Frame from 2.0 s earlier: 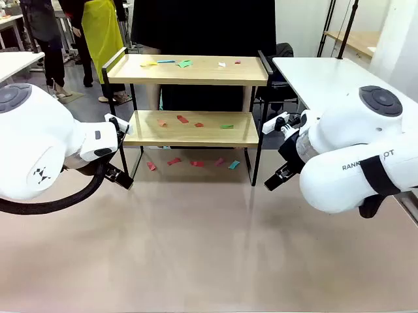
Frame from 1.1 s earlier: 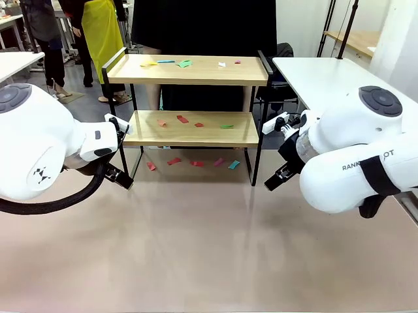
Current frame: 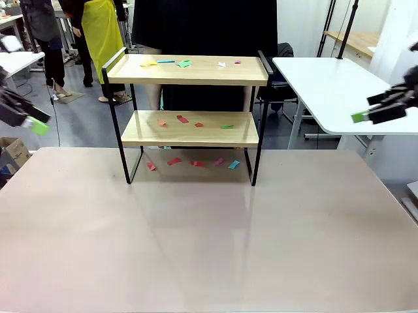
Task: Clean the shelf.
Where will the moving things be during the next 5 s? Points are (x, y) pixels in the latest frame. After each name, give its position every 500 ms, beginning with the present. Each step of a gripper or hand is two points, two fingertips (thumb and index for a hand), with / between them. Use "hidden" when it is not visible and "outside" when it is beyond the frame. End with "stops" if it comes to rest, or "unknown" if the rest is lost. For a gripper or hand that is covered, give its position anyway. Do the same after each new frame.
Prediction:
turquoise microfiber duster: hidden hidden hidden hidden hidden hidden hidden (162, 104) (145, 95) (120, 81) (108, 77)
human hand on the left: outside outside outside outside outside outside outside outside outside (106, 79)/(105, 92) (97, 77)/(92, 86)
robot's left gripper: (47, 132)/(50, 120) (28, 129)/(37, 119) (23, 126)/(33, 115) outside/(8, 97) outside/(2, 96) outside/(11, 106) outside/(3, 100) stops
robot's right gripper: (368, 104)/(354, 118) (387, 112)/(376, 126) (386, 108)/(374, 123) (407, 94)/(400, 105) (409, 99)/(404, 111) (399, 106)/(394, 119) (400, 105)/(393, 120) (400, 106)/(394, 121) stops

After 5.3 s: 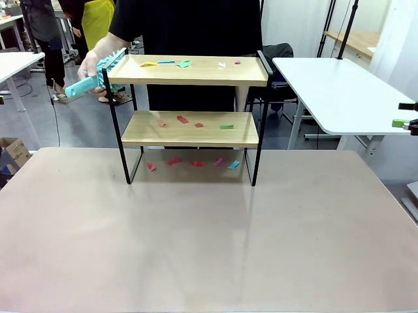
human hand on the left: (92, 76)/(84, 82) (91, 76)/(84, 83) (92, 77)/(85, 83) (91, 76)/(85, 82) (88, 75)/(82, 82) (88, 76)/(82, 82) (88, 76)/(82, 82) (89, 77)/(83, 83) (88, 77)/(83, 83) (86, 78)/(84, 87) (84, 79)/(85, 92)
robot's left gripper: outside/(2, 99) outside/(2, 99) outside (13, 45)/(10, 37) (44, 61)/(29, 50) (48, 63)/(32, 51) (74, 78)/(53, 63) (80, 91)/(55, 76) (82, 95)/(65, 85) (81, 97)/(70, 91) (75, 96)/(71, 94)

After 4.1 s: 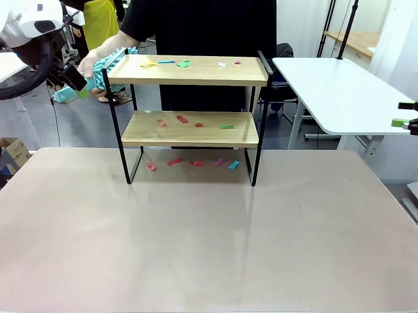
turquoise microfiber duster: (99, 73) (100, 78) (101, 83) (101, 86) (102, 86) (85, 79) (46, 91) (17, 123) (12, 175) stops
human hand on the left: (88, 77)/(83, 83) (86, 78)/(84, 88) (83, 79)/(85, 93) (108, 105)/(110, 114) outside outside outside outside outside outside outside
robot's left gripper: (81, 95)/(69, 89) (77, 96)/(75, 94) (75, 96)/(71, 94) (74, 98)/(70, 97) (75, 99)/(71, 97) (59, 92)/(55, 90) outside outside outside stops

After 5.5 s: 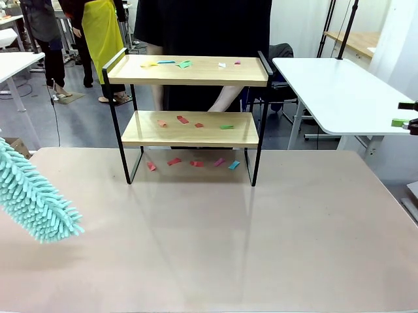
turquoise microfiber duster: (12, 177) (12, 177) (12, 177) (21, 175) (72, 172) (136, 194) (159, 202) (169, 203) (182, 200) (203, 196) (218, 194)
human hand on the right: outside outside (190, 142)/(191, 153) (190, 142)/(191, 153) (193, 135)/(194, 146) (202, 110)/(206, 115) outside outside outside outside outside
robot's left gripper: outside outside outside outside outside (43, 181)/(46, 178) (93, 218)/(91, 215) (101, 219)/(100, 217) (127, 218)/(124, 216) (169, 223)/(165, 221) (194, 219)/(189, 218)

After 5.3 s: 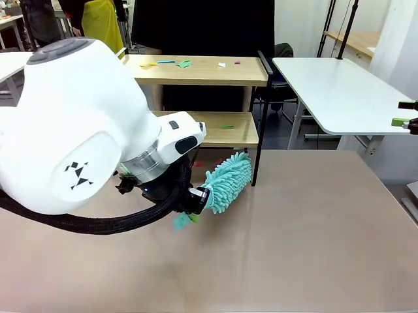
turquoise microfiber duster: (219, 189) (225, 184) (230, 174) (235, 165) (242, 168) (240, 176) (238, 176) (232, 175) (222, 174) (199, 176) (178, 175)
robot's left gripper: (197, 217)/(192, 216) (211, 210)/(206, 210) (223, 202)/(218, 202) (228, 191)/(224, 191) (242, 196)/(238, 196) (246, 211)/(241, 211) (242, 209)/(238, 209) (238, 206)/(233, 207) (226, 207)/(221, 207) (205, 209)/(200, 209) (178, 209)/(174, 209)

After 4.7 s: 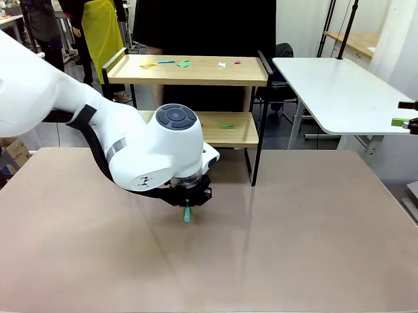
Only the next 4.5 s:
turquoise microfiber duster: (190, 176) (170, 174) (150, 171) (142, 164) (147, 165) (158, 167) (160, 170) (162, 173) (139, 170) (98, 162)
robot's left gripper: (193, 210)/(189, 210) (169, 208)/(164, 208) (141, 204)/(136, 204) (131, 190)/(126, 189) (130, 192)/(126, 192) (147, 190)/(143, 189) (147, 192)/(143, 191) (125, 194)/(123, 192) (103, 190)/(103, 188) (39, 171)/(40, 169)

